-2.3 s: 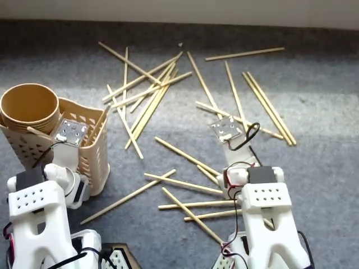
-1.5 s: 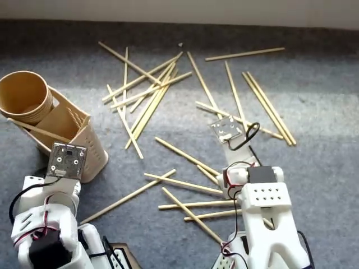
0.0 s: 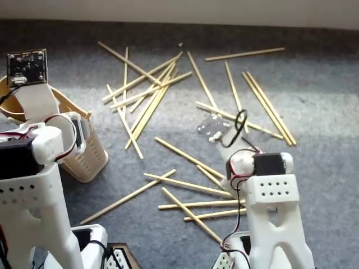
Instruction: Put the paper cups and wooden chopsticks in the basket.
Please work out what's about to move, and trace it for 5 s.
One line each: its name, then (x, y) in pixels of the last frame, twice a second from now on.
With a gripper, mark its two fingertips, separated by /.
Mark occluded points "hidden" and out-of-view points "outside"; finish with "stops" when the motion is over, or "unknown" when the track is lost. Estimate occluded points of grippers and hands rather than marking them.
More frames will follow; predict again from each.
wooden chopstick: (195, 186) (195, 186) (195, 186) (195, 186) (195, 186) (198, 177) (199, 171) (200, 170) (199, 150) (196, 130) (195, 129)
wooden chopstick: (199, 221) hidden hidden hidden (199, 220) (204, 208) (207, 198) (208, 197) (203, 181) (200, 167) (202, 175)
wooden chopstick: (212, 204) (212, 204) (212, 204) (212, 204) (212, 204) (212, 203) (211, 202) (211, 202) (208, 183) (206, 167) (209, 179)
wooden chopstick: (237, 212) (237, 212) (237, 212) (237, 212) (237, 210) (236, 205) (236, 204) (236, 203) (235, 184) (234, 168) (236, 176)
wooden chopstick: (238, 199) (238, 199) (238, 199) (238, 199) (238, 199) (238, 199) (238, 199) (238, 199) (236, 194) stops
right gripper: (227, 188)/(234, 182) (217, 200)/(223, 184) (207, 213)/(212, 187) (204, 217)/(209, 189) (200, 225)/(205, 193) (206, 219)/(211, 181) (210, 213)/(216, 173) (212, 213)/(217, 173) (214, 192)/(215, 154) (216, 173)/(214, 140) (216, 182)/(217, 162)

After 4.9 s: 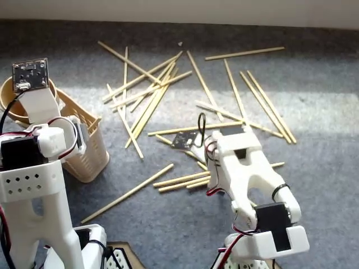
wooden chopstick: (128, 193) (128, 193) (126, 191) (124, 189) stops
wooden chopstick: (199, 159) (199, 159) (200, 145) (200, 131) (200, 125) (197, 148) (197, 148) hidden hidden hidden hidden
wooden chopstick: (202, 174) (202, 176) (201, 149) (200, 122) (196, 92) (189, 61) (187, 55) (149, 50) (112, 46) (82, 52) (61, 59)
wooden chopstick: (209, 178) (209, 180) (205, 157) (202, 135) (197, 110) (190, 85) (189, 92) (151, 76) (114, 59) (84, 66) (59, 87)
wooden chopstick: (236, 175) (236, 177) (226, 154) (216, 130) (209, 119) (210, 144) (195, 132) (170, 161) (145, 189) (140, 195) (140, 195)
wooden chopstick: (237, 192) (237, 193) hidden hidden hidden hidden hidden hidden (175, 225) stops
left gripper: (52, 136)/(64, 134) (52, 136)/(64, 134) (52, 136)/(64, 135) (52, 136)/(65, 135) (46, 136)/(61, 133) (17, 131)/(42, 122) (4, 131)/(30, 119) outside outside outside outside
right gripper: (216, 182)/(218, 160) (215, 182)/(217, 168) (214, 164)/(217, 153) (212, 145)/(217, 138) (207, 124)/(214, 121) (193, 97)/(201, 94) (180, 70)/(191, 68) (137, 39)/(150, 37) (93, 7)/(108, 6) (67, 25)/(81, 21) (53, 54)/(69, 47)

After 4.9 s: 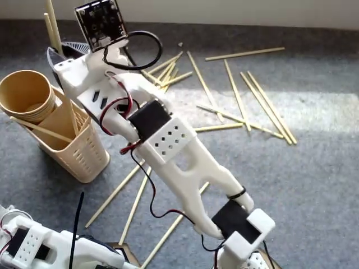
wooden chopstick: (61, 59) hidden hidden (117, 88) (134, 80) (145, 66) (146, 65) stops
wooden chopstick: (62, 76) (46, 131) (36, 133) stops
wooden chopstick: (140, 195) (140, 195) (140, 195) (140, 195) (140, 195) (140, 195) (140, 195) (140, 195) (139, 189) (136, 175) (134, 160)
wooden chopstick: (130, 63) (130, 63) (150, 47) (154, 45) stops
left gripper: outside outside outside outside (13, 118)/(58, 108) (26, 114)/(81, 105) (59, 137)/(106, 139) (92, 160)/(131, 173) (115, 171)/(144, 189) (121, 165)/(140, 176) (128, 159)/(137, 164)
right gripper: (49, 48)/(62, 43) (68, 77)/(98, 64) (75, 64)/(104, 53) (208, 81)/(234, 76) (241, 134)/(262, 133) (242, 178)/(255, 178) (244, 186)/(255, 186) (246, 194)/(255, 194) (248, 199)/(255, 199) stops

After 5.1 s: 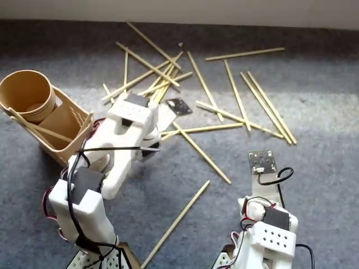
wooden chopstick: hidden hidden hidden hidden hidden hidden (44, 86) (63, 113) (77, 135) stops
wooden chopstick: (134, 157) hidden hidden hidden hidden hidden (33, 178) hidden hidden (30, 183) (30, 183)
left gripper: (129, 158)/(136, 161) (121, 93)/(128, 97) (94, 42)/(102, 44) (33, 16)/(40, 15) (32, 34)/(40, 34) (32, 52)/(40, 53) (34, 66)/(46, 66) (40, 71)/(64, 71) (36, 91)/(63, 93) (0, 154)/(4, 163) outside

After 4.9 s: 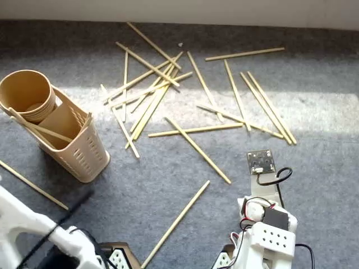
wooden chopstick: (30, 183) (30, 183) (31, 181) (31, 180) (32, 179) (35, 177) hidden hidden hidden hidden (54, 62)
left gripper: outside (14, 193)/(37, 189) (14, 193)/(31, 184) (14, 189)/(31, 180) (17, 183)/(31, 175) (24, 175)/(34, 171) (27, 171)/(33, 168) outside outside (48, 3)/(56, 3) (49, 58)/(57, 60)

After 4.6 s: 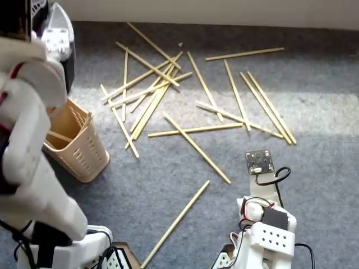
stack of brown paper cups: (27, 97) (27, 97) (27, 97) (27, 97) (27, 97) (22, 104) (19, 105) (21, 101) stops
wooden chopstick: (36, 133) (36, 133) (36, 133) (36, 133) hidden hidden (33, 140) (34, 136) stops
wooden chopstick: hidden (54, 62) (63, 64) (52, 78) (61, 123) (59, 129) (59, 129) (59, 123) stops
left gripper: (48, 3)/(56, 3) (49, 72)/(57, 74) (59, 70)/(66, 71) (46, 81)/(59, 80) (3, 91)/(29, 82) (1, 111)/(27, 104) (3, 110)/(31, 103) (39, 99)/(67, 96) (132, 132)/(154, 143) (151, 178)/(157, 198) (162, 199)/(166, 220)
right gripper: (247, 199)/(254, 199) (247, 199)/(254, 199) (247, 199)/(254, 199) (247, 199)/(254, 199) (247, 199)/(254, 199) (247, 199)/(254, 199) (247, 199)/(254, 199) (247, 199)/(254, 199) (247, 199)/(254, 199) (249, 197)/(255, 197) (266, 187)/(273, 188)

